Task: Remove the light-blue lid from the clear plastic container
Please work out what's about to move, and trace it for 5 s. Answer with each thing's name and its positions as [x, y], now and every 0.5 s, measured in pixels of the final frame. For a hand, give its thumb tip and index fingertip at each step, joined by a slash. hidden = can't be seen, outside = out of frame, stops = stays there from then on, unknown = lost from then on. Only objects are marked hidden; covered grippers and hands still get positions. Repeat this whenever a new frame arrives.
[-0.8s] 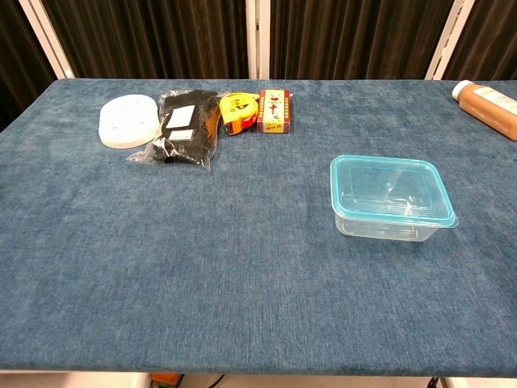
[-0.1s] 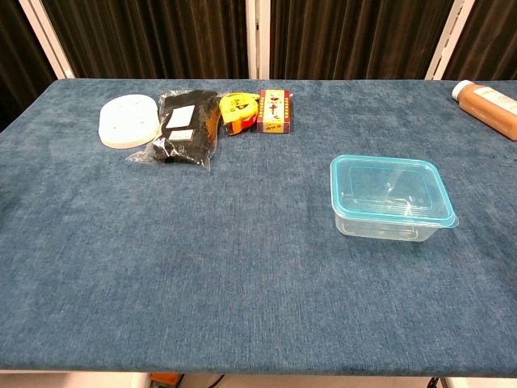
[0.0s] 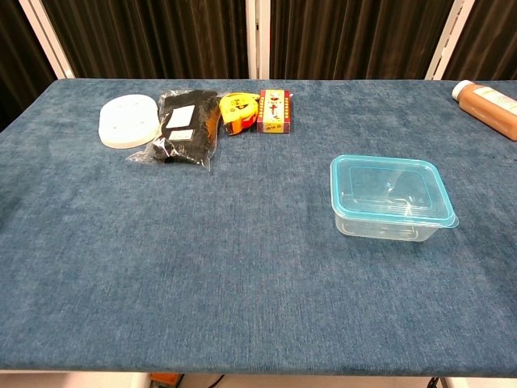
light-blue lid: [391, 191] [332, 189] [275, 190] [254, 195] [256, 194] [257, 194] [258, 188] [267, 181] [272, 173] stops
clear plastic container: [389, 200] [331, 199] [275, 200] [254, 204] [256, 204] [257, 203] [257, 198] [266, 191] [271, 183] stops
left robot hand: outside outside outside [120, 216]/[186, 119] [175, 225]/[241, 132] [225, 234]/[283, 147] [227, 228]/[271, 149] [240, 217]/[270, 151] [249, 210]/[275, 145] stops
right robot hand: outside outside [333, 193]/[282, 103] [399, 156]/[360, 45] outside outside outside [431, 192]/[399, 73] [335, 213]/[302, 104] [320, 212]/[271, 113] [314, 212]/[263, 113]

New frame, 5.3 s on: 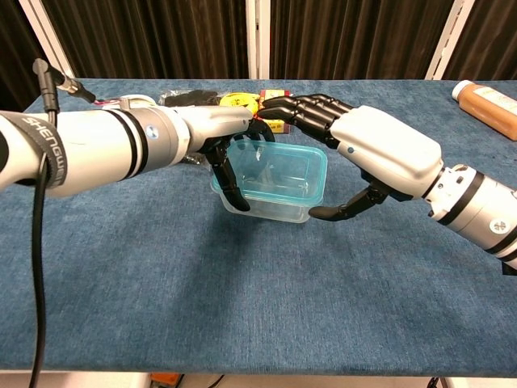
light-blue lid: [271, 172] [271, 171] [269, 168] [269, 164] [271, 164] [273, 164] [273, 167] [273, 159] [278, 145] [316, 110] [396, 79]
left robot hand: [248, 209]/[273, 144] [248, 209]/[272, 143] [246, 207]/[270, 142] [247, 205]/[269, 141] [248, 207]/[271, 140] [249, 209]/[273, 141] [248, 211]/[275, 143] [248, 212]/[279, 133] [229, 193]/[261, 111] [168, 160]/[195, 72] [78, 134]/[92, 38]
right robot hand: [310, 213]/[258, 113] [302, 210]/[252, 111] [304, 203]/[254, 100] [307, 193]/[260, 85] [309, 188]/[264, 77] [313, 184]/[269, 73] [317, 181]/[278, 76] [319, 163]/[300, 141] [320, 157]/[314, 146] [358, 123]/[352, 112] [430, 92]/[425, 75]

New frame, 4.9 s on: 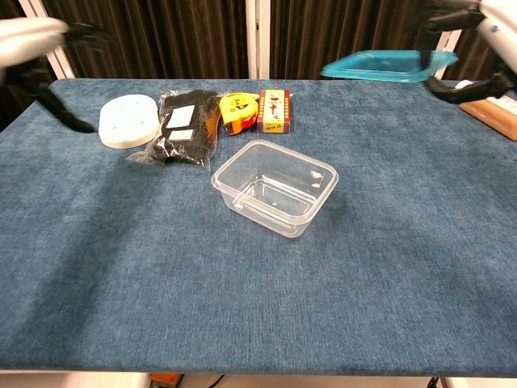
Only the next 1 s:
light-blue lid: [389, 66] [424, 129] [414, 154]
left robot hand: [93, 130]/[109, 36] [19, 148]/[24, 50] outside
right robot hand: [427, 81]/[424, 67] [443, 137]/[427, 106] [497, 166]/[464, 74]

